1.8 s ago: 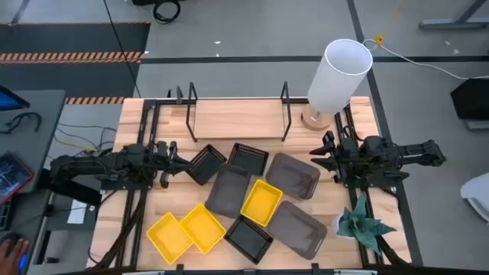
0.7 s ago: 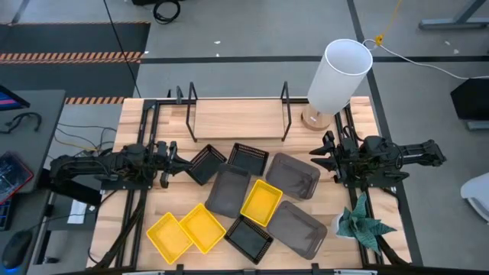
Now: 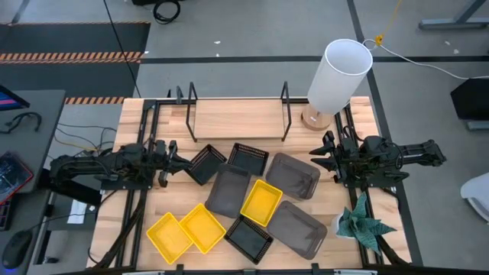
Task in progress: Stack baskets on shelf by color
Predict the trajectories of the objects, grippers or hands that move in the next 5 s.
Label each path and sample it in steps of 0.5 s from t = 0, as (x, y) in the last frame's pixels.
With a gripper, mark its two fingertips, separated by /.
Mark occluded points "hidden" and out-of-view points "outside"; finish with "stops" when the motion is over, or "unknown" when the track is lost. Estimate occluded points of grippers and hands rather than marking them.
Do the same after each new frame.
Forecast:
yellow plastic basket: (170, 238) (170, 238) (170, 238) (170, 238) (170, 238) (170, 238) (170, 238) (170, 239) (171, 242) (180, 234) (200, 221)
yellow plastic basket: (202, 228) (202, 228) (202, 228) (202, 228) (202, 228) (202, 228) (202, 228) (206, 224) (209, 221) stops
robot's left gripper: (193, 163)/(193, 164) (184, 164)/(183, 164) (183, 172)/(182, 172) (186, 189)/(186, 189) (177, 210)/(177, 210) (173, 213)/(173, 218) (175, 212)/(172, 220) (171, 218)/(170, 222) (163, 224)/(163, 224) (178, 214)/(178, 214) (191, 196)/(191, 196)

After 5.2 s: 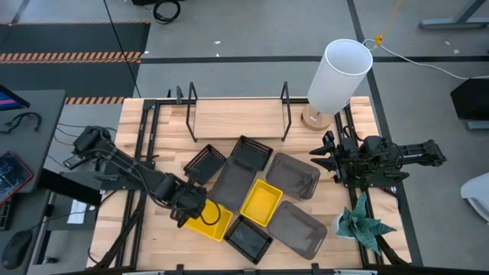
yellow plastic basket: (206, 220) (202, 222) (202, 222) (206, 221) (206, 221) (206, 221) (206, 221) (206, 221) (203, 222) (193, 223) (189, 223)
yellow plastic basket: (210, 220) (210, 220) (210, 220) (207, 221) (207, 222) (207, 222) (207, 222) (207, 222) (203, 223) (193, 224) (189, 224)
robot's left gripper: (196, 195)/(196, 195) (199, 199)/(199, 200) (199, 202)/(198, 202) (198, 201)/(196, 206) (205, 205)/(203, 211) (228, 214)/(227, 221) (239, 229)/(238, 236) (235, 225)/(233, 232) (227, 220)/(226, 226) (214, 225)/(213, 231) (233, 233)/(231, 240)

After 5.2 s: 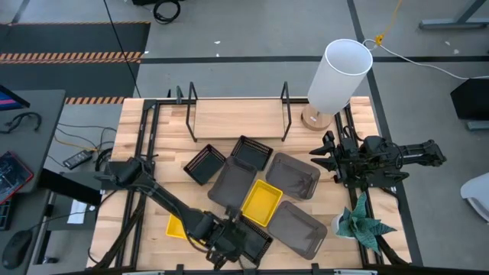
black slotted basket: (248, 239) (248, 239) (248, 239) (248, 239) (248, 239) (248, 239) (247, 240) (246, 235) (240, 218) (214, 172) (201, 159)
robot's left gripper: (236, 234)/(233, 240) (231, 229)/(224, 231) (235, 228)/(228, 226) (236, 231)/(229, 228) (234, 230)/(227, 227) (232, 236)/(228, 234) (226, 239)/(226, 239) (225, 235)/(225, 235) (227, 229)/(226, 229) (213, 190)/(213, 190) (195, 179)/(195, 179)

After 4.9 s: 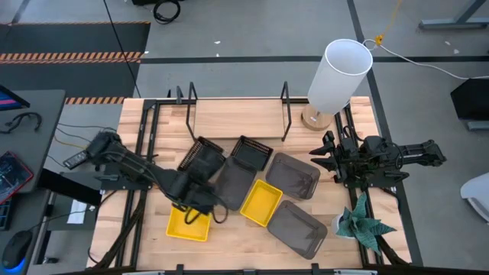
black slotted basket: (251, 154) (251, 154) (251, 154) (251, 154) (251, 154) (251, 154) (251, 154) (251, 154) (251, 156) (250, 158) (232, 160)
gray plastic basket: (232, 183) (232, 183) (232, 183) (232, 183) (232, 183) (232, 183) (232, 183) (232, 184) (230, 187) (225, 194) (225, 194)
robot's left gripper: (198, 181)/(198, 181) (196, 177)/(196, 177) (197, 180)/(197, 180) (199, 178)/(196, 183) (218, 158)/(219, 163) (225, 145)/(226, 147) (233, 138)/(239, 143) (233, 147)/(239, 151) (236, 151)/(236, 151) (237, 153)/(237, 153) (240, 140)/(241, 140)

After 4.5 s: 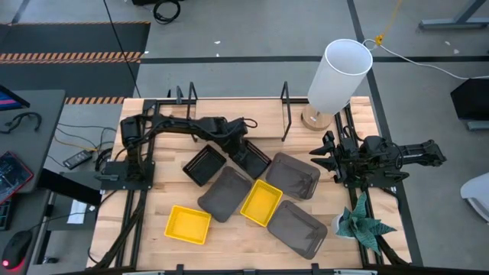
black slotted basket: (250, 158) (232, 160) (215, 162) (197, 163) (201, 163) (199, 169) stops
robot's left gripper: (237, 153)/(237, 153) (240, 140)/(241, 140) (224, 143)/(224, 143) (211, 150)/(211, 150) (214, 151)/(214, 151) (211, 155)/(210, 156) (212, 155)/(208, 161) (202, 170)/(198, 175) (184, 184)/(182, 187) (190, 185)/(187, 190) (188, 179)/(181, 190)

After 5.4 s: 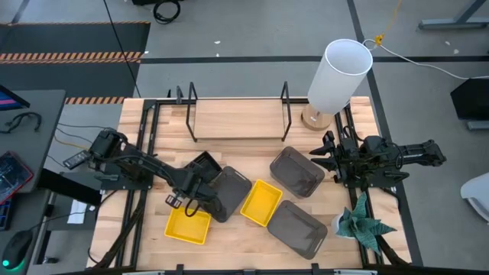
black slotted basket: (199, 172) (195, 169) (206, 151) (213, 124) (215, 117) (212, 118) (209, 120) stops
black slotted basket: (199, 173) (195, 170) (206, 152) (213, 125) (215, 118) (212, 119) (209, 121) stops
black slotted basket: (199, 172) (195, 168) (206, 150) (213, 123) (215, 116) (212, 118) (209, 119) stops
robot's left gripper: (186, 182)/(183, 187) (184, 182)/(183, 183) (197, 168)/(197, 169) (210, 143)/(210, 144) (212, 134)/(212, 136) (206, 133)/(206, 135) (205, 131)/(205, 136) (203, 133)/(203, 140) (210, 154)/(210, 161) (204, 192)/(203, 199) (201, 221)/(201, 229)

